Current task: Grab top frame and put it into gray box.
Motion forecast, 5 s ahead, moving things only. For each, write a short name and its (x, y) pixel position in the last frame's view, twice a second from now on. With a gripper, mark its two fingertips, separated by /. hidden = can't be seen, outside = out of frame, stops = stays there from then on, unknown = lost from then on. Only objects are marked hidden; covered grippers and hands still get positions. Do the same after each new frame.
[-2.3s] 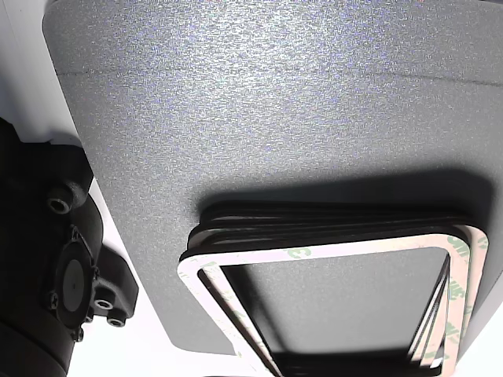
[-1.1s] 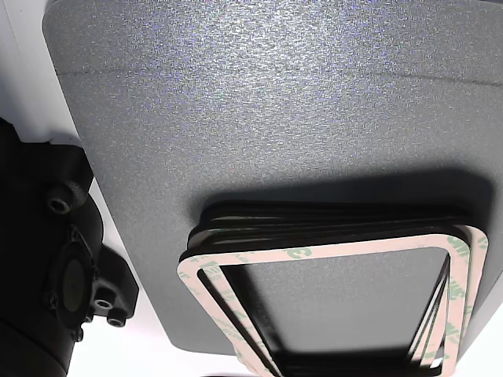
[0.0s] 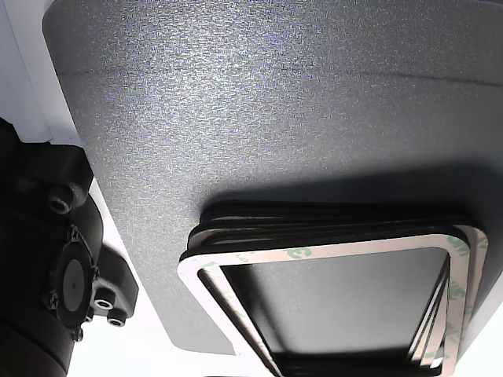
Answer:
black frame with adhesive backing: (340, 311) (340, 311) (340, 311) (340, 311) (340, 311) (340, 311) (337, 308) (333, 303) hidden hidden hidden
black gripper: outside outside outside (423, 342)/(498, 341) (427, 324)/(491, 323) (432, 307)/(483, 305) (436, 296)/(476, 294) (439, 289)/(468, 289) outside outside outside

